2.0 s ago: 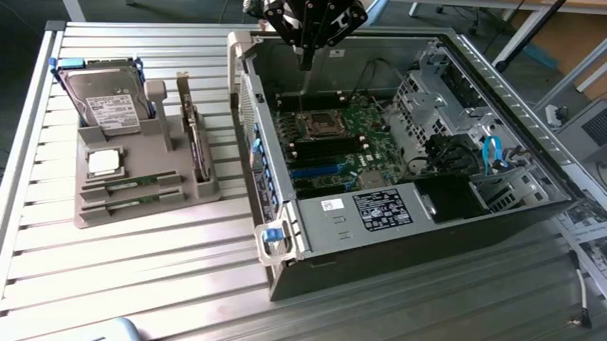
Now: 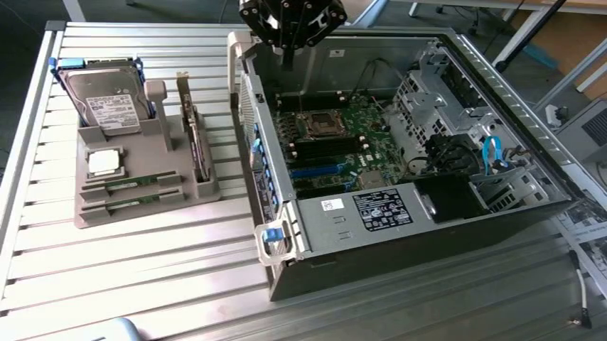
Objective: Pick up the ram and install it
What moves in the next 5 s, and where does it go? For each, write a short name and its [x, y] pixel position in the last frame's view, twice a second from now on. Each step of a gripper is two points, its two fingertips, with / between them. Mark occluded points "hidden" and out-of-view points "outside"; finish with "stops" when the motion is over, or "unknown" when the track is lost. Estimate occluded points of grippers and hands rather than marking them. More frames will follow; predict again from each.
black robot gripper: [285, 71]/[289, 71] [277, 71]/[282, 71] [269, 72]/[274, 72] [263, 72]/[267, 72] [255, 73]/[260, 73] [246, 73]/[251, 73] [235, 74]/[240, 74] [225, 74]/[230, 74] [214, 75]/[219, 75] [203, 76]/[209, 76] [192, 76]/[198, 76]

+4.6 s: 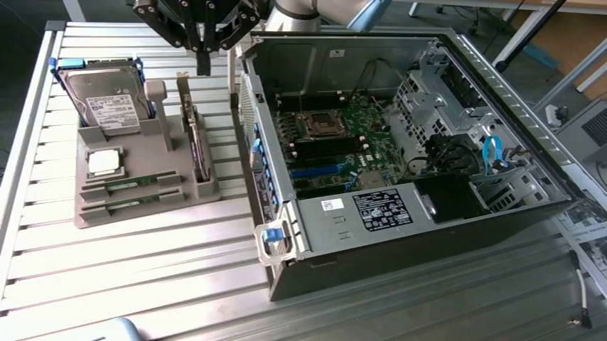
black robot gripper: [201, 76]/[207, 76] [190, 76]/[196, 76] [179, 76]/[185, 76] [169, 77]/[174, 77] [158, 77]/[163, 77] [146, 78]/[152, 78] [137, 78]/[143, 78] [129, 79]/[134, 79] [120, 79]/[126, 79] [112, 79]/[117, 79] [109, 80]/[115, 80]

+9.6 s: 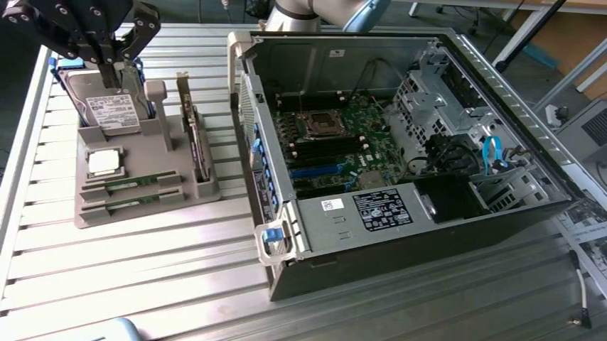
black robot gripper: [109, 88]/[115, 88] [109, 89]/[115, 88] [109, 91]/[115, 91] [109, 96]/[115, 95] [109, 100]/[115, 99] stops

